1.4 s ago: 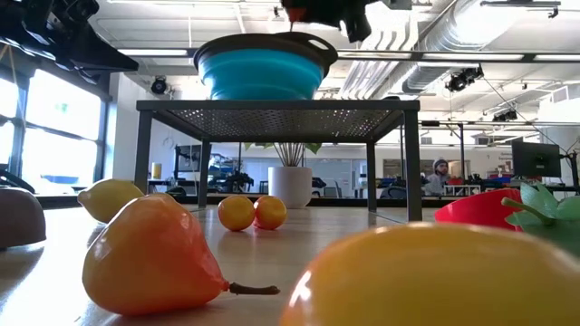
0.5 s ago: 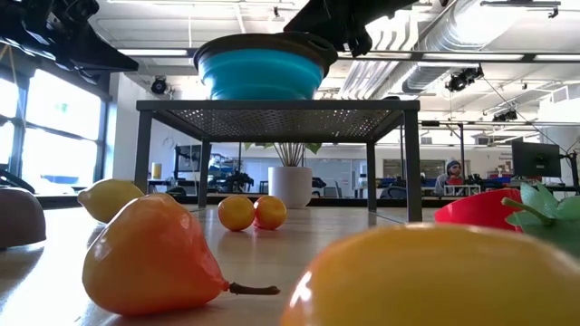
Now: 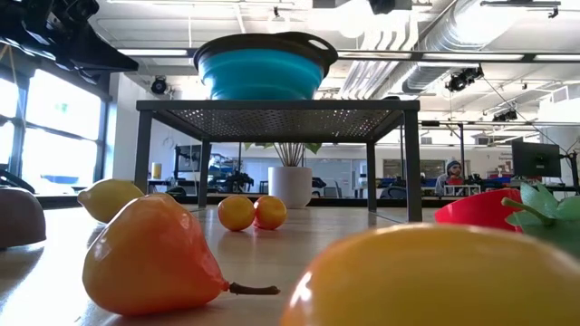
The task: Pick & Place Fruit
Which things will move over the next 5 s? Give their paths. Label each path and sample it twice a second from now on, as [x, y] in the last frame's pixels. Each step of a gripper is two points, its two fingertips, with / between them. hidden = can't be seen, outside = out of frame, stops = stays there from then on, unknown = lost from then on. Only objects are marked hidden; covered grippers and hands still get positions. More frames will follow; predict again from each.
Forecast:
robot's right gripper: outside outside [437, 2]/[437, 2] [469, 24]/[470, 24] [458, 30]/[458, 31] [444, 34]/[444, 34] [418, 42]/[418, 42] [433, 44]/[433, 45] [448, 81]/[448, 81] [447, 75]/[447, 75] [449, 10]/[448, 10]

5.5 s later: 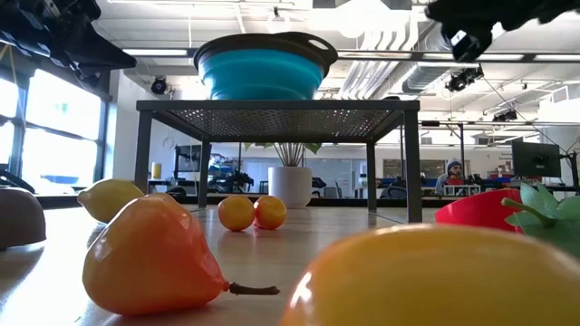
robot's left gripper: [136, 64]/[136, 64] [151, 74]/[151, 74] [162, 79]/[162, 79] [149, 72]/[149, 72] [162, 54]/[162, 54] [150, 73]/[150, 73] [123, 71]/[123, 71] [119, 55]/[119, 55] [87, 104]/[87, 104] [91, 101]/[91, 100] [87, 109]/[92, 95]
robot's right gripper: [426, 11]/[426, 11] [405, 61]/[405, 61] [404, 60]/[404, 60] [403, 52]/[403, 52] [412, 38]/[412, 39] [435, 44]/[435, 44] [438, 41]/[438, 41] [430, 50]/[430, 50] stops

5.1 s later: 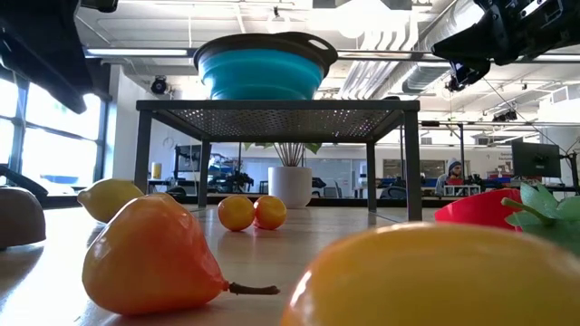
robot's left gripper: [87, 110]/[92, 93] [105, 105]/[114, 80] [79, 162]/[88, 154] [88, 182]/[93, 176] [98, 179]/[102, 177] [109, 172]/[113, 168] [114, 189]/[118, 189] [117, 205]/[127, 211] [117, 207]/[128, 210] [112, 214]/[119, 216] [116, 210]/[123, 212]

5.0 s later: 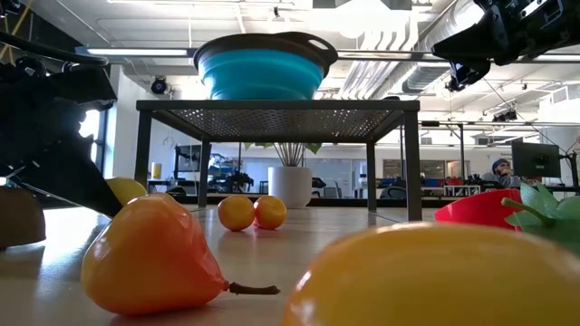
yellow lemon: [118, 199] [106, 201] [119, 199] [114, 198] [112, 199] [100, 200] [99, 201] [100, 201] [100, 200] [100, 200] [89, 178]
robot's left gripper: [116, 210]/[123, 212] [113, 210]/[125, 212] [124, 207]/[139, 214] [130, 215]/[145, 222] [127, 219]/[140, 225] [122, 225]/[134, 230] [109, 224]/[123, 222] [101, 228]/[116, 225] [104, 226]/[114, 225] [104, 226]/[114, 225] [108, 197]/[116, 189]

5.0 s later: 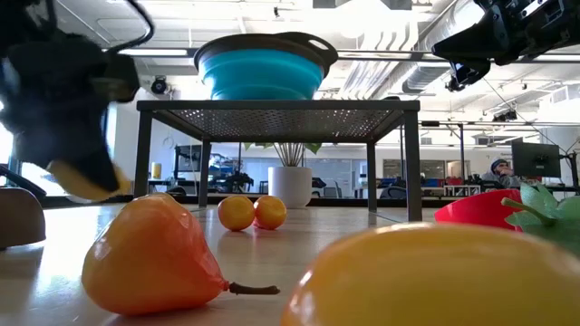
yellow lemon: [89, 178] [159, 109] [229, 40] hidden hidden hidden hidden hidden hidden hidden hidden
robot's left gripper: [108, 197]/[116, 189] [183, 66]/[190, 43] [260, 2]/outside [263, 57]/[274, 48] [257, 85]/[268, 78] [261, 86]/[274, 77] [263, 73]/[277, 63] [236, 30]/[243, 20] outside [131, 6]/outside [106, 89]/[109, 78]

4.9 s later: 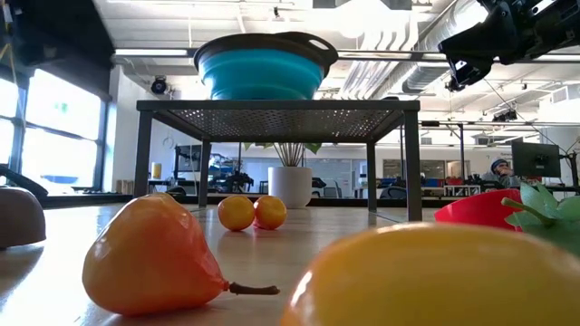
robot's left gripper: [112, 70]/[113, 59] [113, 112]/[120, 103] [149, 71]/[149, 70] [117, 131]/[117, 131] [112, 132]/[112, 132] [114, 137]/[121, 133] [126, 152]/[163, 133] [131, 180]/[173, 164] [140, 229]/[185, 216] [174, 225]/[219, 208] [181, 228]/[225, 212]
robot's right gripper: [440, 46]/[440, 46] [439, 46]/[439, 46] [440, 45]/[440, 45] [447, 37]/[447, 37] [452, 42]/[452, 42] stops

